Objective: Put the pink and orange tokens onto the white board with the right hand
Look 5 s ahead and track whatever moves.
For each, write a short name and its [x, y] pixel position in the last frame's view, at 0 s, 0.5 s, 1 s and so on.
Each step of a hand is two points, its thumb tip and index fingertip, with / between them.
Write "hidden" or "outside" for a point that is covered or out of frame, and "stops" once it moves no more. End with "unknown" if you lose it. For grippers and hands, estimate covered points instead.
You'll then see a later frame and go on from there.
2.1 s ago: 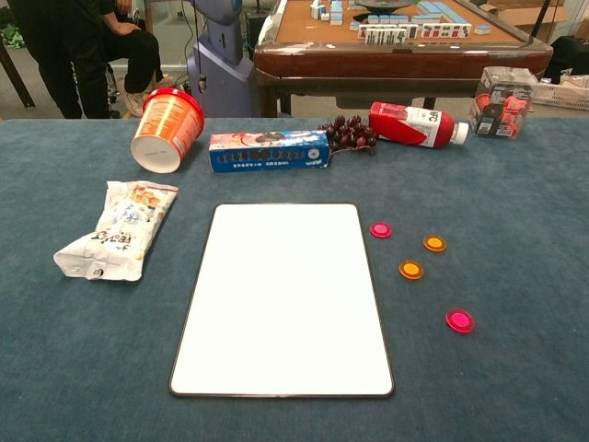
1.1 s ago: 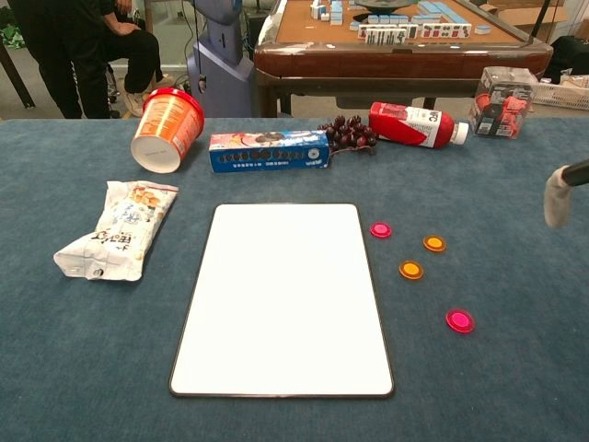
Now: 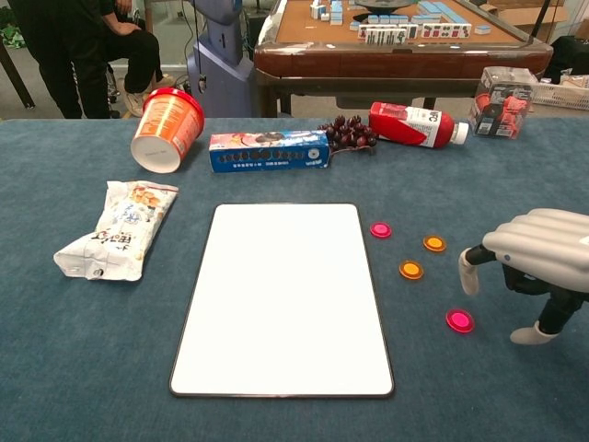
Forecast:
pink round token: [460, 320] [460, 320] [460, 320] [460, 320] [451, 314] [436, 303] [366, 297] [336, 331] stops
right robot hand: [514, 337]/[471, 292] [489, 339]/[453, 301] [475, 331]/[445, 301] [471, 336]/[443, 306] [460, 330]/[436, 301] [443, 320]/[424, 292] [374, 315]/[354, 286] [355, 337]/[317, 294] [381, 289]/[347, 249] [402, 240]/[378, 208] [394, 231]/[376, 202]

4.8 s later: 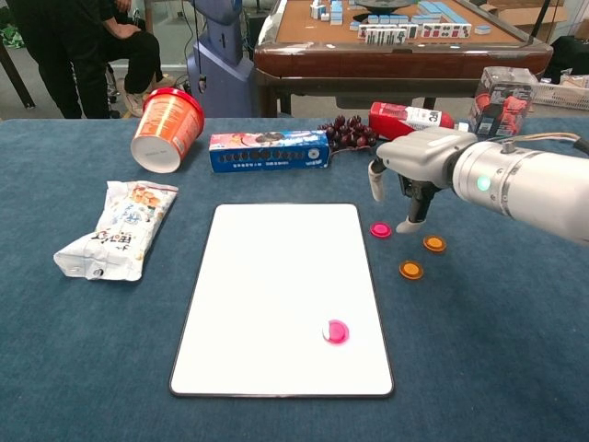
pink round token: [380, 230] [380, 230] [380, 230] [380, 230] [380, 230] [381, 232] [366, 219] [324, 249] [306, 296] [298, 324] [294, 335]
right robot hand: [399, 229]/[379, 200] [387, 233]/[371, 206] [389, 239]/[374, 214] [388, 240]/[377, 220] [387, 239]/[378, 221] [387, 241]/[377, 223] [371, 230]/[363, 211] [334, 260]/[317, 239] [317, 308]/[296, 284] [313, 333]/[284, 303] [326, 320]/[296, 287]

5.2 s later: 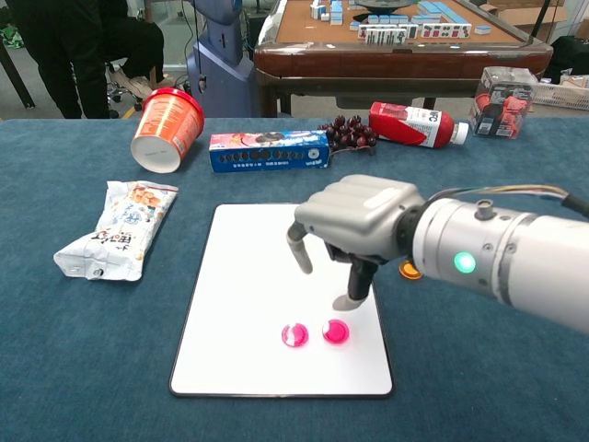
orange round token: [411, 270] [411, 270] [411, 270] [411, 270] [411, 270] [411, 270] [405, 263] [378, 238] [339, 238] [326, 250] [326, 250]
right robot hand: [336, 305]/[307, 272] [408, 251]/[386, 223] [426, 265]/[406, 239] [427, 278]/[407, 252] [423, 282]/[404, 256] [421, 283]/[402, 258] [413, 272]/[399, 253] [387, 249]/[373, 228] [347, 248]/[332, 224] [346, 251]/[322, 216] [400, 230]/[377, 197]

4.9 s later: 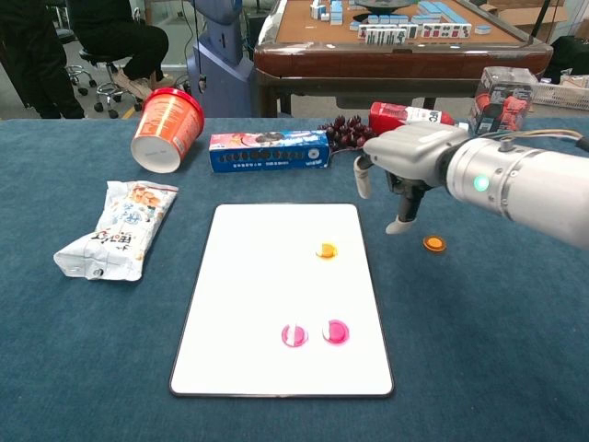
orange round token: [434, 244] [434, 244] [434, 244] [435, 245] [433, 242] [405, 223] [355, 213] [324, 221] [306, 229] [304, 249] [305, 254]
right robot hand: [388, 229]/[365, 196] [436, 233]/[415, 203] [443, 248]/[422, 221] [441, 256]/[425, 232] [437, 253]/[425, 233] [408, 235]/[398, 215] [358, 225]/[348, 205] [328, 233]/[318, 212] [310, 242]/[300, 221] [304, 252]/[289, 225] [312, 247]/[292, 214]

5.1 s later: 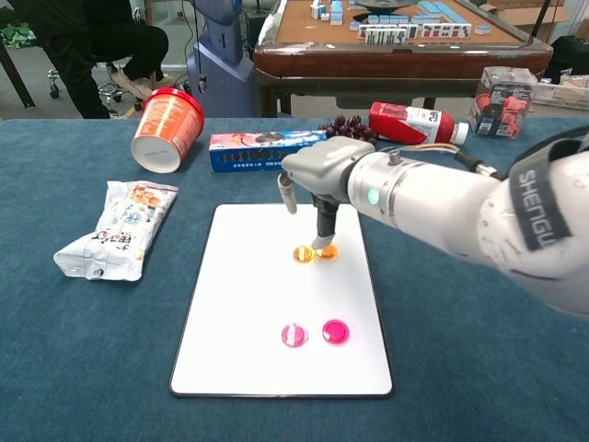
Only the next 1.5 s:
right robot hand: [314, 245]/[293, 212] [397, 205]/[370, 166] [499, 175]/[465, 128] outside

